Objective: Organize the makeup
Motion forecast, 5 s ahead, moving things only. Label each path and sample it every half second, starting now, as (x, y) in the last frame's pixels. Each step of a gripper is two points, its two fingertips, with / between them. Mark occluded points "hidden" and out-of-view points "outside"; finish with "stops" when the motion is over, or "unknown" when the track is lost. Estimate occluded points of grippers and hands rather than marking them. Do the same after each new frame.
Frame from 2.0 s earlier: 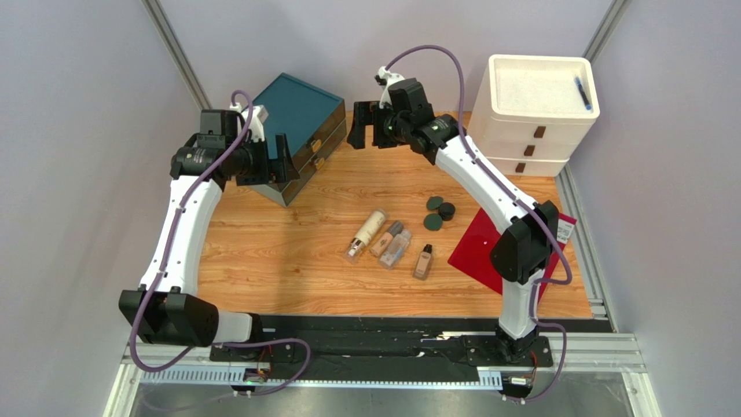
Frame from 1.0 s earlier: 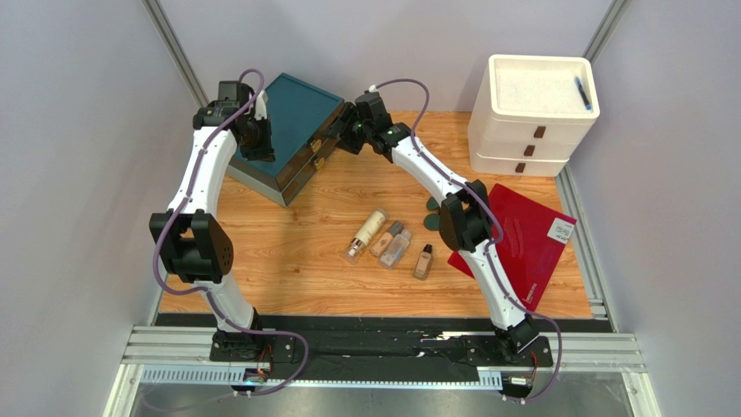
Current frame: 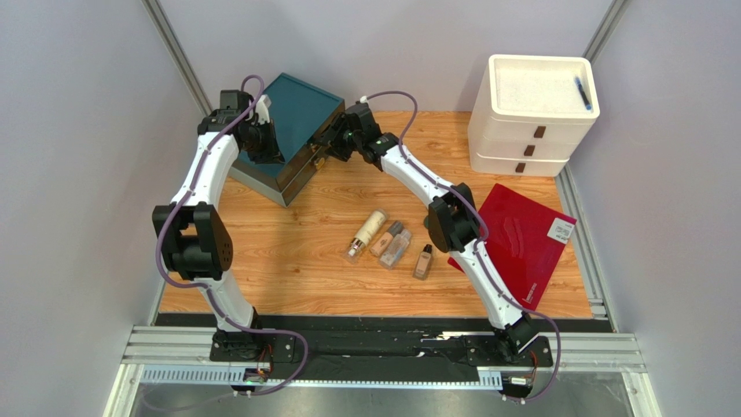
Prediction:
teal drawer organizer box: (287, 137) (292, 140) (306, 145) stops
clear upper drawer: (296, 141) (300, 145) (313, 150) (313, 148) (316, 151) (327, 156) (346, 165) (352, 167) stops
clear lower drawer: (298, 156) (302, 160) (316, 166) stops
foundation bottle with black cap: (424, 262) (424, 262) (424, 262) (424, 262) (424, 262) (424, 262) (424, 262) (424, 262) (424, 262) (422, 261) (417, 217)
robot's left gripper: (286, 162)/(286, 162) (290, 166)/(290, 166) (290, 168)/(303, 165) (290, 169)/(294, 168) (283, 156)/(283, 156) (282, 156)/(282, 156) (282, 156)/(282, 156) (280, 159)/(280, 159) stops
robot's right gripper: (315, 141)/(324, 151) (325, 146)/(326, 147) (344, 155)/(345, 155) (342, 152)/(342, 152) (352, 157)/(352, 157) (368, 166)/(368, 166) (386, 172)/(387, 172) (400, 183)/(424, 187) (416, 257)/(438, 262) (420, 263)/(424, 264) (410, 209)/(418, 211)

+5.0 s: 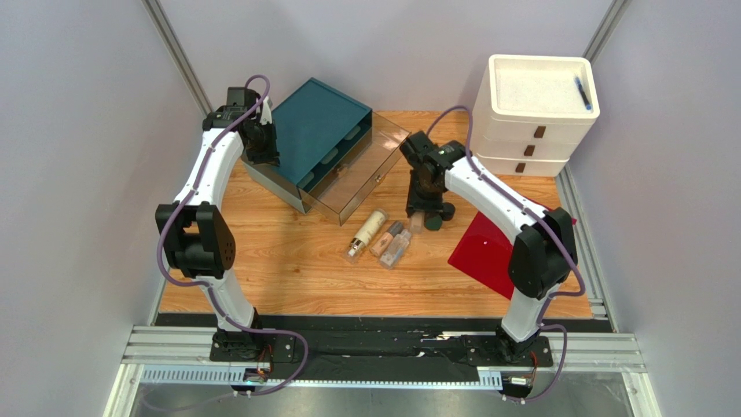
foundation bottle with black cap: (418, 218) (369, 160) (348, 171) stops
clear plastic bottle: (396, 248) (396, 248) (396, 248) (396, 248) (396, 248) (393, 247) (400, 245) (395, 220) (366, 171) stops
robot's left gripper: (280, 165)/(280, 165) (280, 165)/(280, 165) (282, 166)/(282, 166) (282, 166)/(282, 166) (285, 168)/(285, 168) (287, 169)/(287, 169) (287, 169)/(287, 169) (287, 169)/(287, 169) (290, 170)/(290, 170) stops
robot's right gripper: (413, 216)/(421, 218) (363, 156)/(370, 159) (338, 158)/(353, 167) (352, 148)/(369, 158) (401, 238)/(420, 248) (390, 242)/(408, 252) (396, 246)/(402, 249) (392, 203)/(401, 207) (358, 143)/(365, 149) (354, 149)/(371, 163) (384, 154)/(400, 169)

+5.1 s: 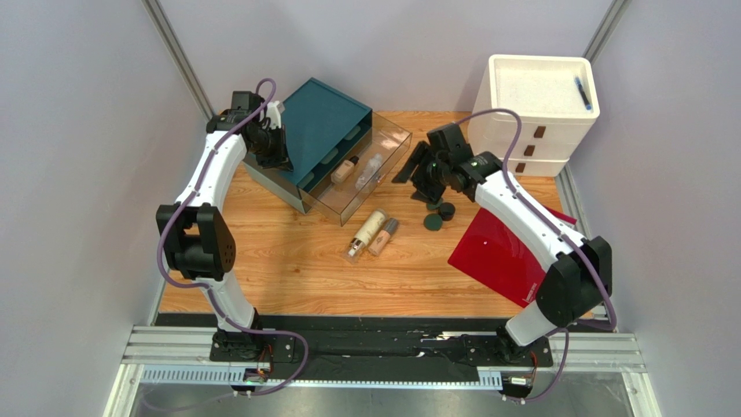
peach tube with grey cap: (383, 236) (384, 237) (391, 235) (393, 211) (363, 169) (345, 185) stops
cream bottle with gold pump: (367, 234) (367, 234) (367, 234) (367, 234) (367, 234) (367, 234) (367, 234) (367, 234) (367, 234) (370, 239) (380, 244)
robot's right gripper: (394, 180)/(410, 195) (387, 220)/(404, 234) (396, 230)/(398, 232) (401, 190)/(406, 193) (363, 147)/(368, 150) (346, 157)/(360, 164) (379, 163)/(393, 172) (390, 221)/(405, 235) (369, 206)/(384, 220) (371, 224)/(383, 234) (385, 236)/(394, 242)

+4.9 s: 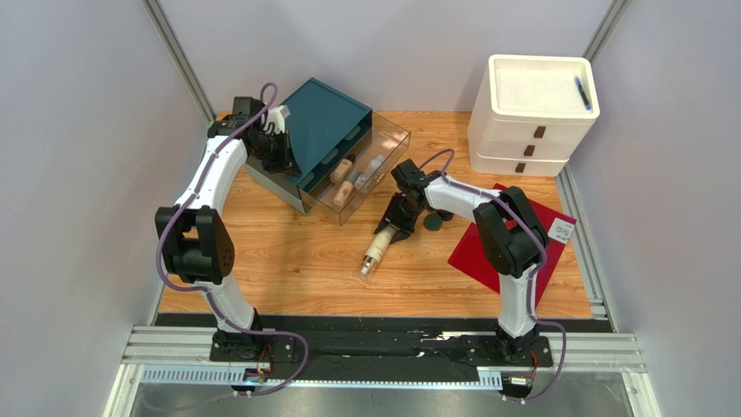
clear upper drawer: (352, 167) (352, 167) (352, 167) (352, 167) (352, 167) (352, 167) (350, 166) (336, 160) (315, 150) stops
foundation bottle with black cap: (343, 169) (343, 169) (343, 169) (341, 169) (337, 168) (336, 167) (335, 166) (328, 163) hidden hidden hidden
cream bottle with gold pump: (377, 250) (383, 225) (354, 172) (352, 165) (356, 154) (357, 155) (356, 154) (348, 149) hidden hidden hidden
robot's right gripper: (379, 234)/(387, 240) (384, 201)/(394, 207) (362, 144)/(371, 151) (361, 143)/(369, 151) (364, 123)/(374, 136) (401, 149)/(401, 149) (388, 196)/(388, 196) (359, 180)/(359, 180) (327, 167)/(327, 167) (328, 177)/(328, 178) (335, 188)/(343, 199)

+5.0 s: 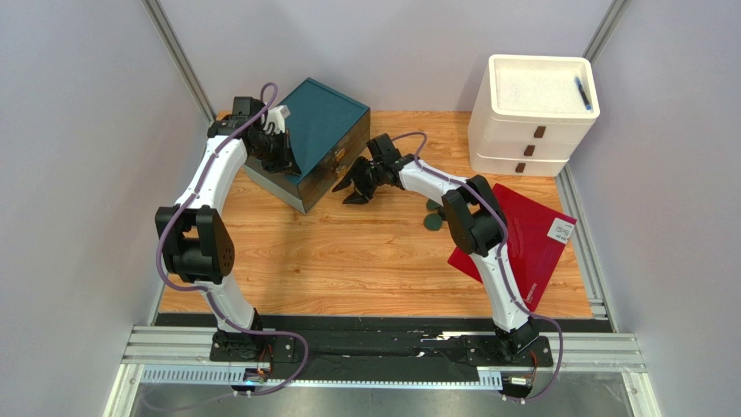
clear lower drawer: (315, 163) (315, 163) (315, 163) (316, 163) (333, 172) (352, 183) stops
small black jar: (446, 211) (446, 211) hidden hidden (446, 211) (446, 211) (446, 211) (446, 211) (447, 211) (450, 207) (442, 192)
robot's right gripper: (335, 189)/(343, 199) (343, 174)/(350, 185) (339, 163)/(345, 173) (343, 168)/(344, 169) (358, 179)/(358, 179) (383, 198)/(384, 199) (397, 186)/(412, 193) (431, 209)/(454, 214) (440, 215)/(461, 220) (445, 211)/(457, 214) (438, 192)/(450, 195)

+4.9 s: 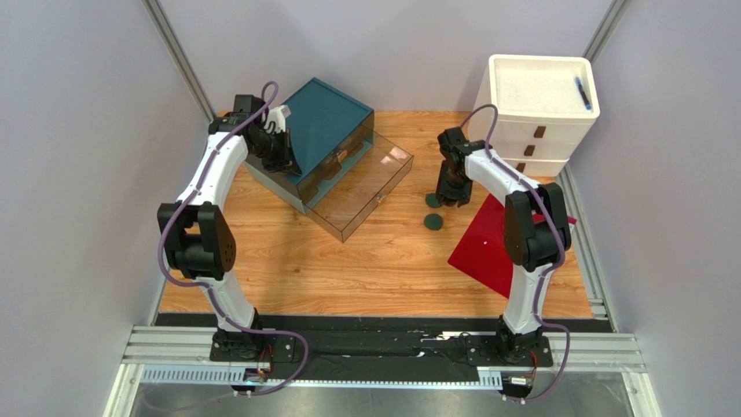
small black jar: (452, 199) (391, 150) (381, 171) (377, 182) stops
dark green round puff: (434, 200) (434, 200) (434, 200) (434, 200) (434, 200) (434, 200) (434, 201) (426, 196) (418, 199) stops
robot's right gripper: (443, 201)/(454, 204) (377, 151)/(390, 153) (368, 177)/(380, 180) (369, 169)/(386, 173) (410, 172)/(426, 177) (420, 199)/(434, 203) (431, 202)/(431, 202) (431, 185)/(431, 185) (393, 154)/(397, 155) (426, 214)/(440, 219) (429, 220)/(429, 220)

